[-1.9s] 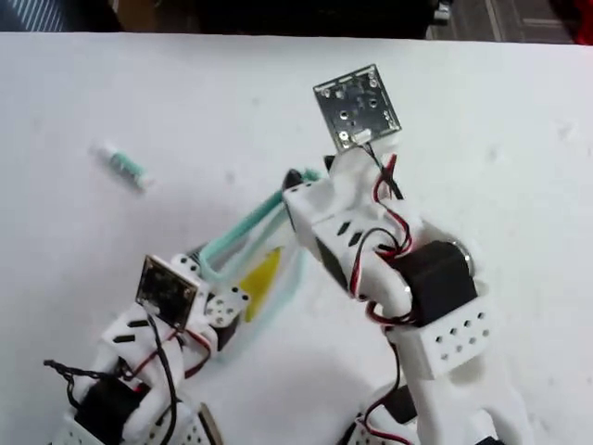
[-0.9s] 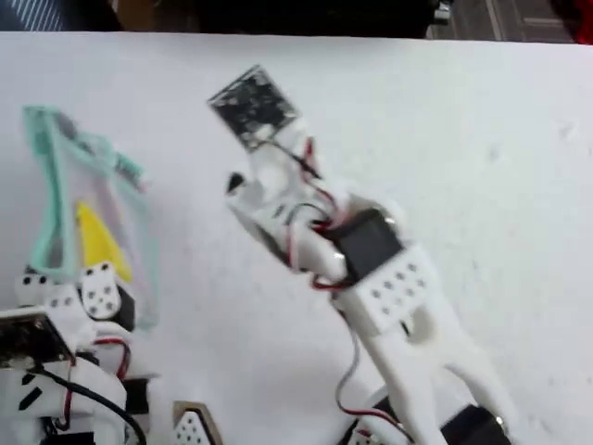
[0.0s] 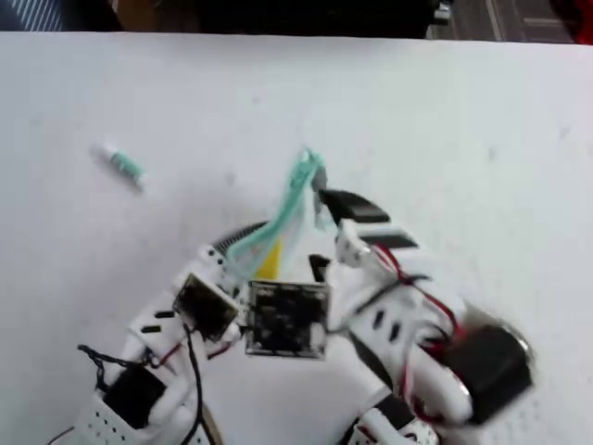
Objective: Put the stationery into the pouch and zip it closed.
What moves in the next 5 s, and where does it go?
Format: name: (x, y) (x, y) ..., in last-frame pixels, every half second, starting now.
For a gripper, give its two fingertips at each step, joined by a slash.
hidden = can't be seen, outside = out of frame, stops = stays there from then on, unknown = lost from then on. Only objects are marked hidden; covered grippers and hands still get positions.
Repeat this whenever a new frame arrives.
clear pouch with teal zipper: (278, 227) (283, 246) (295, 243) (326, 248) (334, 262) (340, 269) (341, 271) (341, 268) (341, 264) (361, 254) (357, 254)
white and green glue stick: (124, 167) (124, 167) (124, 167) (124, 167) (124, 167) (127, 167) (129, 165) (127, 109) (124, 39) (230, 95) (135, 248)
left gripper: (269, 222)/(281, 237) (273, 243)/(286, 260) (259, 243)/(295, 283) (144, 213)/(190, 223) (109, 184)/(149, 175) (105, 154)/(136, 141) (113, 148)/(136, 136) (111, 98)/(141, 88) (106, 35)/(146, 27) (213, 92)/(259, 102) (111, 234)/(171, 254)
right gripper: (310, 256)/(318, 190) (295, 243)/(290, 182) (298, 226)/(302, 208) (341, 222)/(350, 196) (347, 238)/(356, 220) (349, 248)/(358, 233) (349, 250)/(359, 236) (348, 246)/(358, 233) (346, 241)/(357, 228) (369, 232)/(382, 219) (367, 234)/(379, 221)

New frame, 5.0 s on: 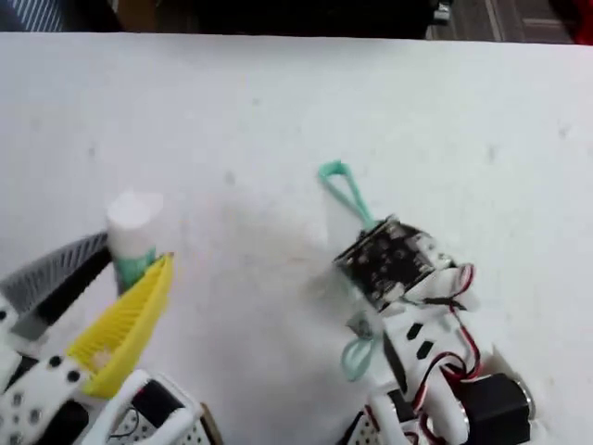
clear pouch with teal zipper: (357, 254) (313, 286) (312, 282) (312, 281) (317, 281) (327, 283) (348, 290) (352, 287) (352, 284) stops
white and green glue stick: (135, 248) (215, 237) (236, 222) (237, 202) (252, 192) (272, 193) (301, 216) (304, 210) (309, 197) (317, 194) (312, 206)
left gripper: (111, 234)/(171, 254) (196, 226)/(244, 239) (221, 211)/(266, 225) (213, 184)/(263, 192) (231, 180)/(279, 187) (253, 185)/(298, 193) (280, 208)/(326, 219) (279, 201)/(331, 213) (284, 189)/(337, 202) (294, 183)/(346, 196) (303, 191)/(340, 206)
right gripper: (367, 234)/(379, 221) (311, 275)/(322, 261) (299, 267)/(311, 252) (298, 266)/(311, 252) (302, 270)/(335, 227) (311, 271)/(362, 209) (330, 265)/(393, 206) (339, 260)/(393, 210) (344, 257)/(392, 212) (346, 256)/(379, 224) (347, 254)/(369, 232)

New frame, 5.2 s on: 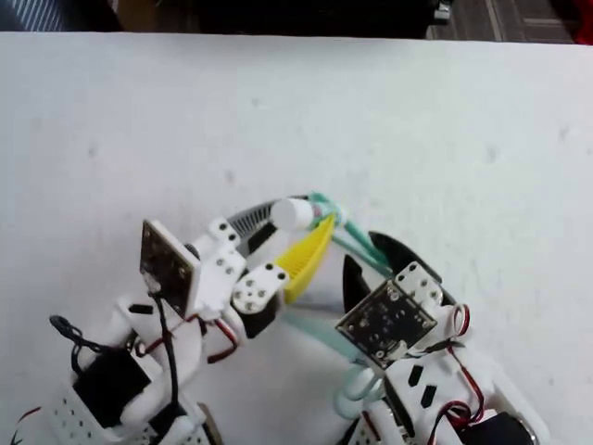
clear pouch with teal zipper: (350, 283) (352, 283) (352, 283) (350, 282) (350, 281) (349, 282) (346, 280) (333, 266) (301, 227) (253, 190) (233, 187)
white and green glue stick: (307, 214) (307, 213) (307, 212) (310, 215) (319, 218) (302, 258) (293, 271) (287, 254) (258, 216) (212, 180) (191, 181)
left gripper: (307, 197)/(335, 214) (307, 195)/(332, 214) (307, 194)/(333, 215) (305, 200)/(337, 221) (308, 193)/(339, 215) (261, 180)/(299, 204) (217, 204)/(261, 230) (233, 232)/(269, 253) (238, 228)/(271, 245) (248, 222)/(278, 239) (242, 216)/(271, 232)
right gripper: (347, 254)/(370, 232) (343, 258)/(397, 212) (353, 269)/(421, 221) (351, 267)/(416, 220) (352, 266)/(418, 220) (352, 266)/(418, 219) (350, 262)/(404, 221) (338, 235)/(357, 212) (296, 184)/(315, 169) (241, 145)/(264, 133) (214, 150)/(235, 137)

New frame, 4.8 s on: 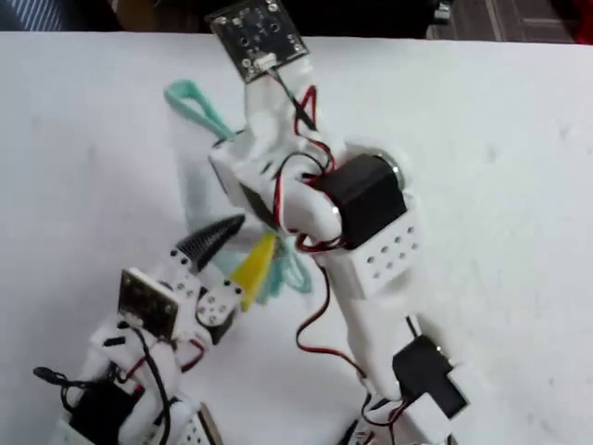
clear pouch with teal zipper: (235, 190) (229, 183) (248, 181) (244, 184) (241, 189) (238, 194) (234, 190) (234, 187) (235, 183) stops
white and green glue stick: (195, 184) (186, 176) (225, 190) (222, 192) (218, 194) (212, 196) (208, 193) stops
left gripper: (245, 216)/(274, 233) (237, 216)/(266, 230) (216, 205)/(245, 216) (227, 214)/(253, 230) (238, 223)/(263, 241) (242, 224)/(271, 240) (221, 212)/(252, 232) (200, 212)/(232, 227) (179, 212)/(211, 221) (177, 210)/(213, 219) (203, 206)/(250, 224)
right gripper: (214, 146)/(235, 133) (215, 158)/(235, 145) (243, 159)/(259, 147) (240, 163)/(257, 150) (236, 166)/(253, 154) (223, 172)/(241, 160) (216, 172)/(234, 160) (222, 170)/(240, 158) (228, 168)/(246, 155) stops

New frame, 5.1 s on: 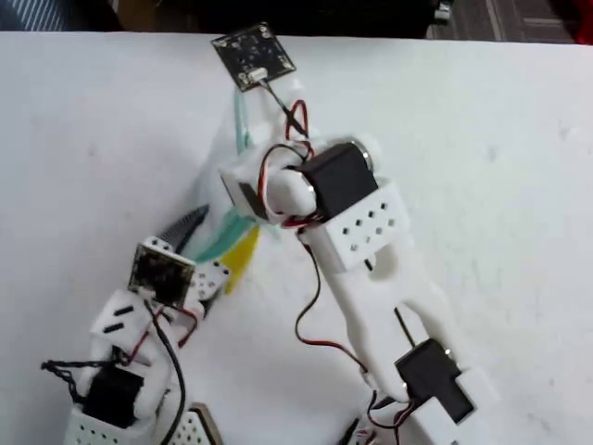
clear pouch with teal zipper: (232, 181) (230, 181) (229, 181) (229, 181) (233, 181) (235, 181) (235, 181) (235, 182) (273, 218) (262, 221) (271, 227)
left gripper: (208, 205)/(258, 224) (220, 204)/(260, 227) (223, 202)/(248, 224) (223, 200)/(233, 221) (218, 206)/(233, 219) (215, 208)/(231, 219) (214, 209)/(231, 220) (214, 210)/(231, 221) (246, 238)/(263, 250) (233, 229)/(257, 248) (239, 236)/(259, 248)
right gripper: (231, 167)/(249, 154) (228, 168)/(247, 155) (225, 168)/(249, 153) (221, 169)/(252, 150) (252, 212)/(287, 187) (245, 259)/(273, 212) (229, 265)/(249, 222) (225, 244)/(239, 230) (239, 203)/(258, 191) (239, 217)/(256, 204) (250, 210)/(269, 197)

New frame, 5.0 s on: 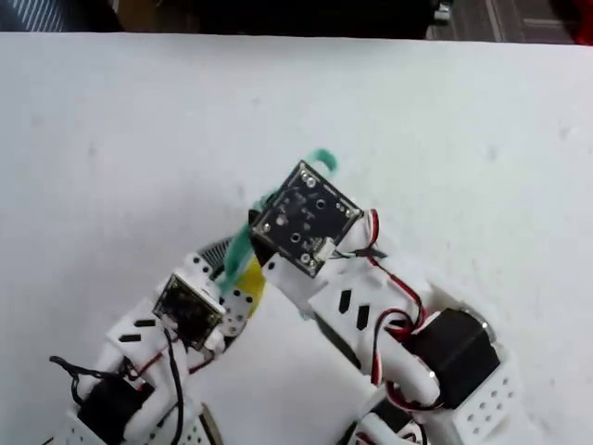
clear pouch with teal zipper: (271, 227) (271, 226) (271, 225) (265, 225) (259, 221) (262, 222) (264, 222) (263, 220) (263, 218) (268, 215) (268, 211)
left gripper: (239, 236)/(259, 248) (240, 238)/(262, 244) (241, 239)/(265, 241) (235, 239)/(258, 247) (226, 237)/(249, 245) (229, 239)/(252, 244) (232, 241)/(255, 244) (233, 238)/(255, 240) stops
right gripper: (250, 210)/(269, 197) (275, 215)/(295, 195) (299, 220)/(322, 193) (258, 252)/(285, 207) (258, 236)/(273, 221) (253, 222)/(269, 202) (249, 208)/(264, 183) (272, 175)/(287, 156) (298, 144)/(313, 131) (322, 117)/(335, 106) (322, 108)/(335, 96)

